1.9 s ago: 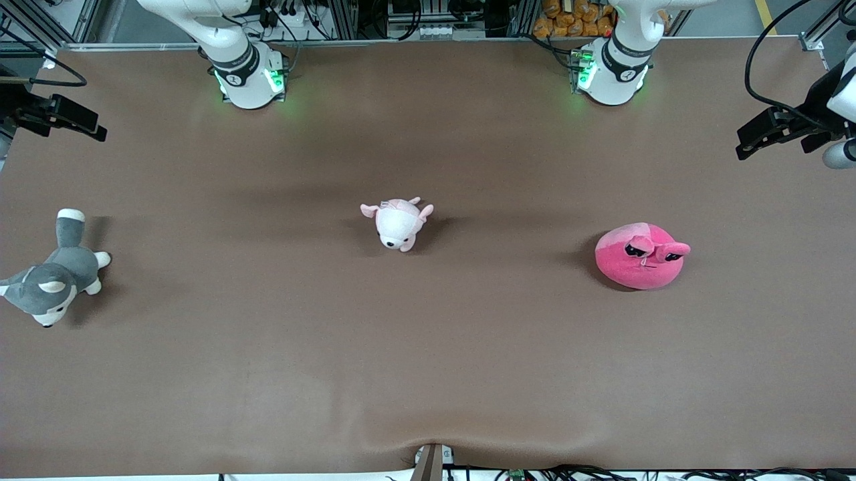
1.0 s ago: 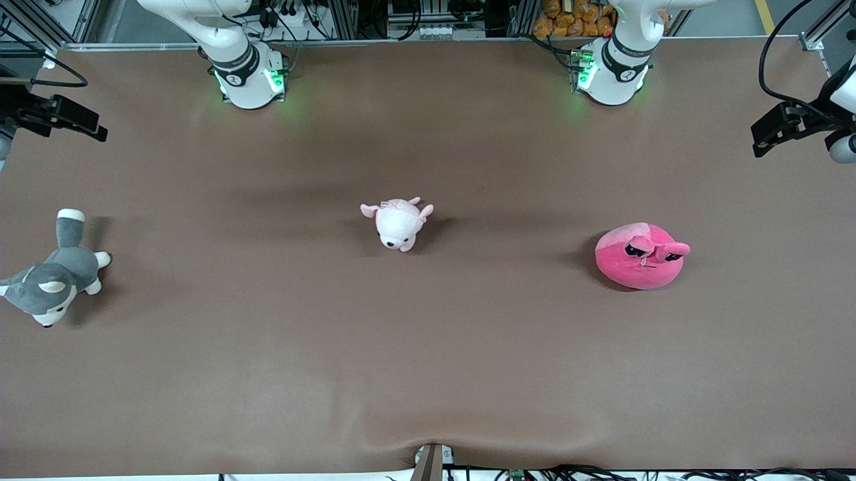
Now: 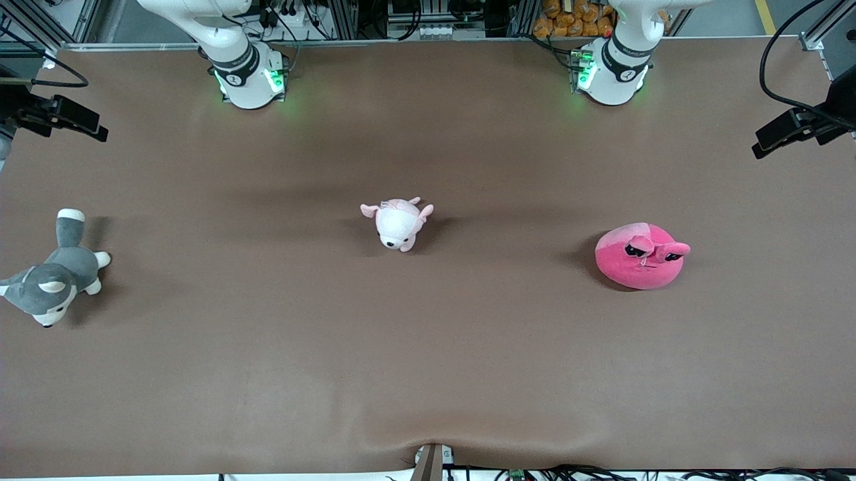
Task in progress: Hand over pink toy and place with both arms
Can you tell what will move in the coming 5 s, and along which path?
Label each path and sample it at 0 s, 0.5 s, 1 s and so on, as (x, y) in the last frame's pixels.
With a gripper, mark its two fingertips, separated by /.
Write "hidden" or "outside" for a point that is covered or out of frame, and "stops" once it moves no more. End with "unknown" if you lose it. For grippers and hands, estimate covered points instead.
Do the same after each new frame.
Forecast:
robot's left gripper: (761, 156)/(819, 141) (760, 157)/(819, 141) (751, 168)/(802, 149) (744, 180)/(788, 153) (734, 197)/(765, 159) (705, 216)/(731, 175) (714, 220)/(738, 178) (726, 229)/(741, 183) (736, 232)/(744, 186) (706, 243)/(709, 200) (693, 244)/(695, 203)

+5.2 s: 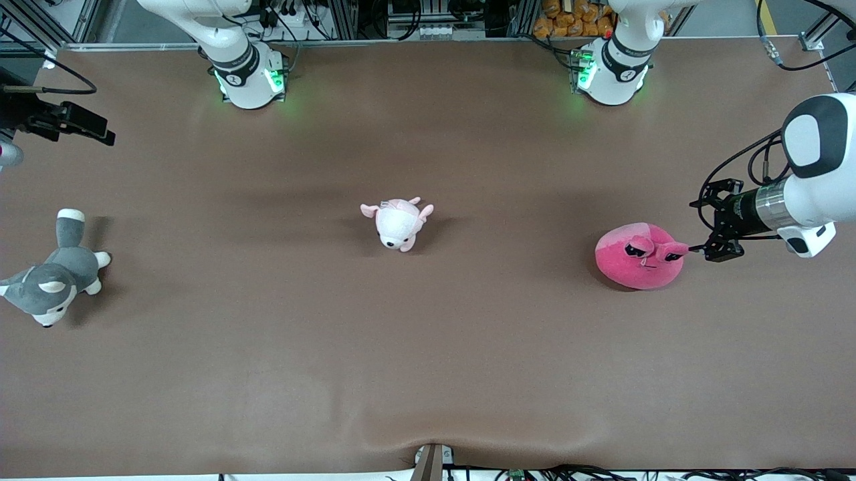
bright pink plush toy: (641, 257) (641, 257) (640, 256) (640, 256) (640, 256) (647, 260) (636, 250) (567, 204) (471, 177) (416, 165) (376, 161)
robot's left gripper: (695, 246)/(695, 205) (691, 252)/(691, 212) (684, 257)/(685, 218) (681, 258)/(682, 220) (672, 255)/(672, 234) (675, 254)/(676, 250) (679, 230)/(680, 226) (584, 174)/(585, 169) (465, 142)/(466, 136) (404, 130)/(404, 124) (377, 132)/(376, 127)
robot's right gripper: (60, 136)/(111, 140) (62, 136)/(112, 140) (65, 137)/(116, 140) (66, 139)/(117, 142) (69, 141)/(121, 144) (70, 142)/(121, 144) (73, 143)/(124, 145) (75, 143)/(126, 146) (112, 148)/(156, 157) (170, 151)/(200, 171) (223, 130)/(246, 159)

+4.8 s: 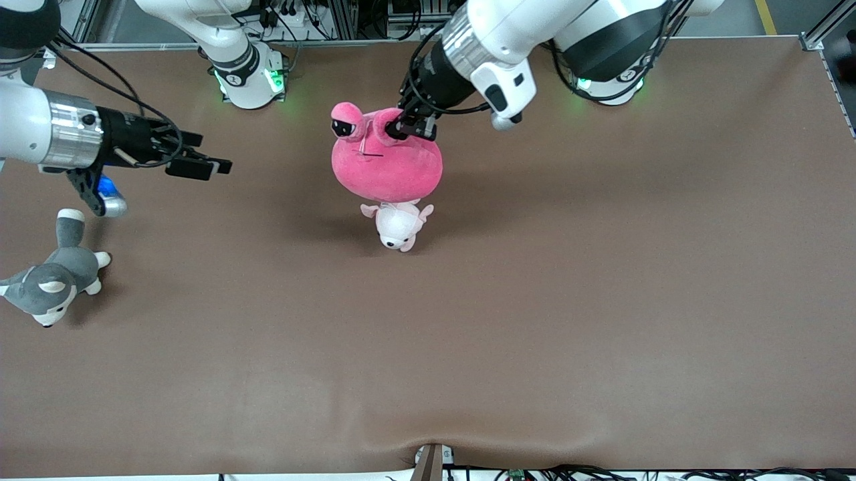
bright pink plush toy: (385, 158) (364, 166) (357, 176) (357, 181) (355, 182) (349, 181) (297, 205) (250, 225) (219, 238) (216, 247) (215, 254)
robot's left gripper: (393, 128)/(393, 122) (365, 135)/(364, 130) (359, 142)/(357, 137) (354, 148)/(352, 143) (353, 148)/(351, 143) (351, 146)/(350, 141) (382, 177)/(370, 146) (492, 194)/(485, 143) (577, 207)/(585, 162) (666, 219)/(693, 187) (703, 212)/(750, 194)
robot's right gripper: (203, 141)/(230, 165) (241, 129)/(263, 161) (289, 129)/(311, 163) (302, 131)/(323, 165) (310, 132)/(331, 164) (322, 151)/(328, 161) (283, 176)/(286, 180) (225, 200)/(228, 204) (191, 216)/(193, 220) (192, 227)/(194, 230) (185, 230)/(192, 241)

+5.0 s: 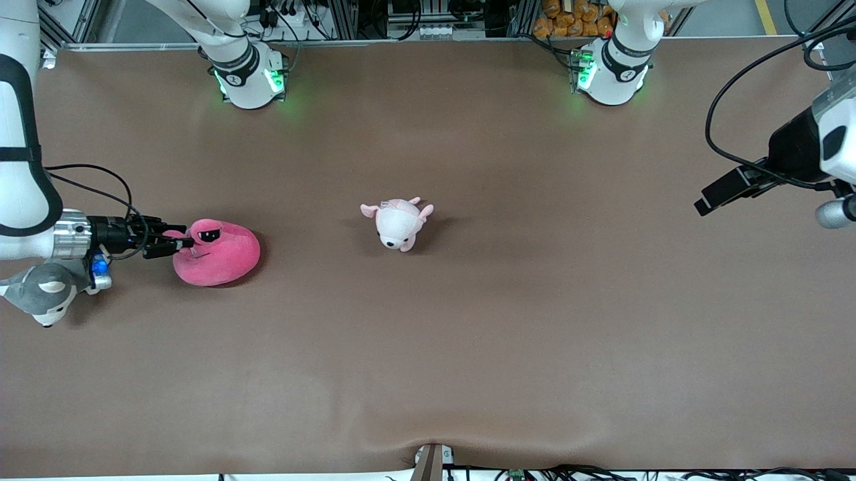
robot's left gripper: (704, 212)/(750, 194) (703, 201)/(758, 188) (726, 188)/(785, 181) (736, 160)/(795, 151) (735, 162)/(793, 153) (741, 159)/(798, 148) (737, 158)/(794, 148) (734, 158)/(791, 148) (734, 158)/(791, 148) (733, 158)/(791, 148) (726, 149)/(784, 140)
robot's right gripper: (185, 230)/(192, 241) (154, 233)/(173, 248) (130, 239)/(165, 246) (109, 227)/(150, 228) (74, 203)/(120, 203) (45, 161)/(96, 161) (44, 138)/(99, 138) (43, 139)/(98, 139) (47, 143)/(101, 144) stops

